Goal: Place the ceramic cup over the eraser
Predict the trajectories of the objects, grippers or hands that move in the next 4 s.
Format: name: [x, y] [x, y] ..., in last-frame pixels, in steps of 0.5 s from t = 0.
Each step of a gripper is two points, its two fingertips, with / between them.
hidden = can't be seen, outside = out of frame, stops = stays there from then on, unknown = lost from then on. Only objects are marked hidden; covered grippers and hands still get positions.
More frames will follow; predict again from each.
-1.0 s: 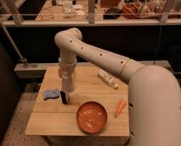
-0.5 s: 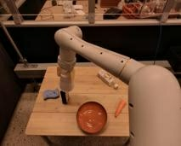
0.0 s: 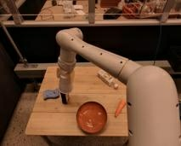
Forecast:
white ceramic cup: [66, 85] [65, 89] [64, 92] [64, 93] [64, 94] [65, 95] [65, 96] stops
robot's right gripper: [67, 81]/[64, 80] [65, 85]/[62, 84] [65, 87]/[62, 86] [65, 89]/[62, 88] [65, 90]/[62, 89] [65, 91]/[63, 89] [66, 91]/[63, 90] [67, 92]/[62, 89] [71, 94]/[60, 87]

